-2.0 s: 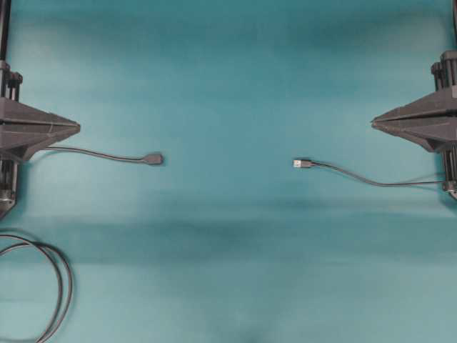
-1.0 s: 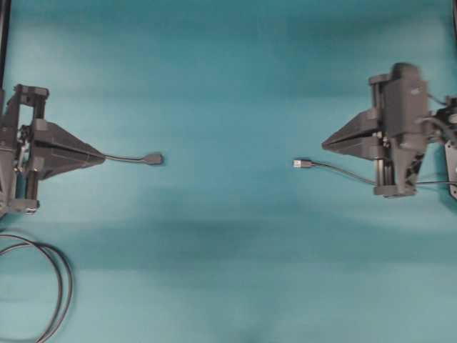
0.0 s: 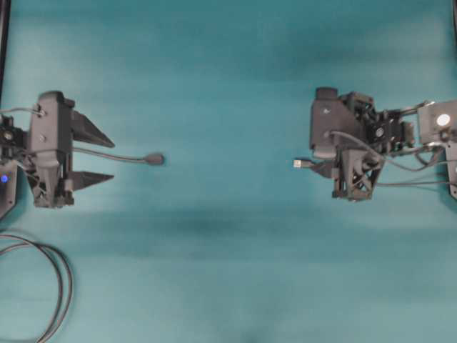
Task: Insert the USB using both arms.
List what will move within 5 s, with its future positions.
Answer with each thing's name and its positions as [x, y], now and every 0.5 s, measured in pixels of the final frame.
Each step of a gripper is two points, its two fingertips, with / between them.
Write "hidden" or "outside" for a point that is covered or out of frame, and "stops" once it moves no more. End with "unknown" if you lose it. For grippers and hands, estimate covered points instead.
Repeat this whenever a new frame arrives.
robot's left gripper: [100, 128]/[97, 168] [105, 134]/[101, 173] [114, 136]/[109, 174] [116, 135]/[112, 173] [118, 133]/[114, 171] [117, 135]/[113, 172] [126, 131]/[122, 168] [129, 124]/[127, 160] [141, 131]/[138, 167] [139, 141]/[137, 162] [142, 143]/[140, 162]
robot's right gripper: [300, 169]/[301, 141] [298, 173]/[300, 148] [300, 175]/[302, 150] [300, 170]/[302, 146] [295, 169]/[297, 144] [298, 170]/[300, 150] [301, 170]/[303, 158] stops

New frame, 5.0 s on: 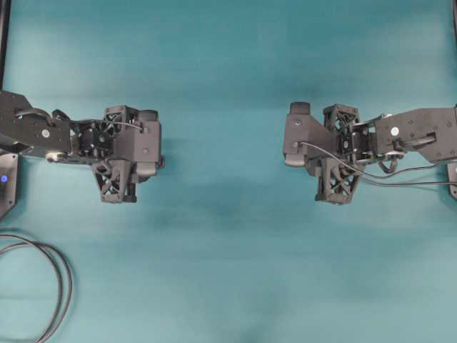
black USB socket cable end: [153, 159] [154, 160] [142, 154] [126, 150] [127, 152] [150, 149] [178, 135] [191, 140] [212, 148] [217, 149] [223, 150]
silver-tipped USB plug cable end: hidden hidden hidden [322, 128] [320, 112] [322, 101] [318, 100] [291, 106] [276, 113] [265, 124] [254, 134]
robot's left gripper: [142, 143]/[140, 162] [141, 146]/[140, 158] [128, 141]/[127, 154] [103, 137]/[103, 149] [111, 139]/[110, 148] [146, 134]/[143, 137] [172, 124]/[169, 124] [187, 129]/[184, 128] [207, 139]/[205, 138] [214, 143]/[212, 142] [217, 142]/[215, 140]
robot's right gripper: [301, 170]/[302, 158] [302, 169]/[302, 157] [314, 155]/[315, 142] [311, 131]/[311, 117] [308, 115]/[309, 101] [323, 114]/[324, 101] [313, 107]/[311, 98] [286, 112]/[283, 104] [272, 119]/[269, 112] [256, 128]/[253, 122] [250, 138]/[247, 132]

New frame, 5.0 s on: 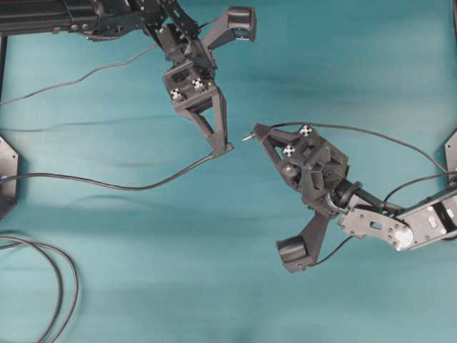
black USB socket cable end: [223, 150] [225, 149] [226, 149] [226, 152] [227, 153] [228, 152] [230, 151] [233, 147] [231, 148] [231, 153] [232, 160]
silver-tipped USB plug cable end: [253, 134] [250, 140] [248, 142] [247, 143] [246, 144] [248, 146] [248, 146] [251, 141] [247, 143] [246, 149] [248, 158]
robot's left gripper: [217, 142]/[215, 140] [219, 141]/[217, 140] [221, 142]/[219, 140] [222, 145]/[220, 144] [223, 143]/[222, 143] [228, 141]/[227, 140] [234, 137]/[232, 136] [235, 136]/[234, 135] [235, 140]/[233, 139] [230, 121]/[230, 124] [232, 152]/[232, 161]
robot's right gripper: [251, 138]/[247, 132] [247, 143]/[243, 137] [245, 144]/[242, 138] [243, 146]/[239, 140] [240, 151]/[236, 145] [239, 155]/[235, 150] [238, 155]/[234, 150] [244, 146]/[240, 140] [246, 152]/[238, 135] [238, 220]/[246, 187] [276, 181]/[304, 138]

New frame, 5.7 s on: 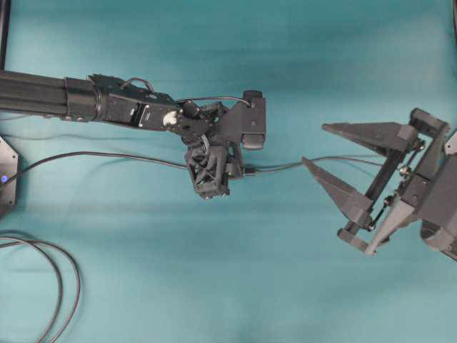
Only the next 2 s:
robot's left gripper: [230, 162]/[229, 173] [234, 163]/[234, 174] [240, 154]/[236, 190] [205, 146]/[199, 187] [173, 129]/[172, 176]
robot's right gripper: [295, 161]/[324, 119] [295, 161]/[323, 119] [300, 158]/[328, 116] [314, 152]/[340, 112] [309, 134]/[321, 93]

